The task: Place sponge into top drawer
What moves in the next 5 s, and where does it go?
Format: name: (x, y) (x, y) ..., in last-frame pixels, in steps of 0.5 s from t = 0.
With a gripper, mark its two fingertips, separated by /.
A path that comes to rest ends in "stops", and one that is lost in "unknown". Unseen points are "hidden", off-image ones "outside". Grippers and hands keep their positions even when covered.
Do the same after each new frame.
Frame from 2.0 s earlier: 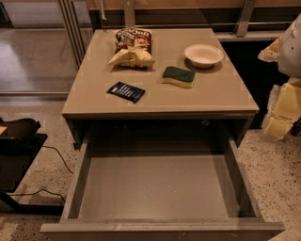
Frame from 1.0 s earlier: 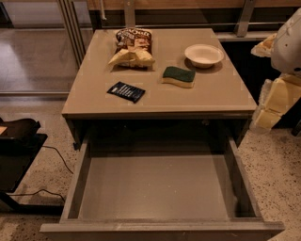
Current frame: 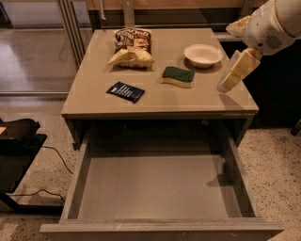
robot gripper: (221, 90)/(227, 30) (214, 91)/(221, 37) (207, 92)/(215, 44) (199, 94)/(208, 51) (191, 96)/(200, 57) (183, 97)/(192, 63) (181, 97)/(190, 65) (179, 94)/(189, 67) (178, 90)/(187, 69) (178, 88)/(186, 71) (181, 91)/(188, 73)

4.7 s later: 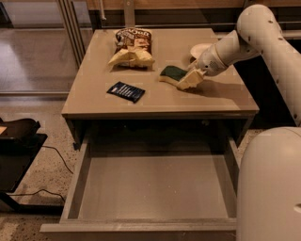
green and yellow sponge: (175, 77) (179, 82) (182, 86) (188, 94) (197, 113) (194, 140) (191, 150) (188, 152) (184, 156) (179, 160) (176, 162)
robot gripper: (178, 87)/(186, 71) (183, 92)/(189, 74) (188, 98)/(192, 78) (195, 107)/(197, 84) (205, 129)/(205, 102) (199, 156)/(201, 131) (196, 165)/(198, 141) (192, 166)/(195, 142) (189, 170)/(191, 147) (184, 174)/(186, 152) (181, 176)/(184, 154)

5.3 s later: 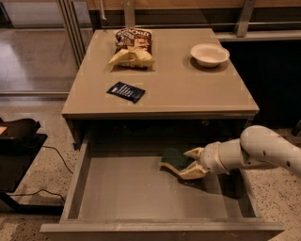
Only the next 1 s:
robot gripper: (181, 176)/(184, 154) (181, 177)/(185, 152) (181, 184)/(189, 146)

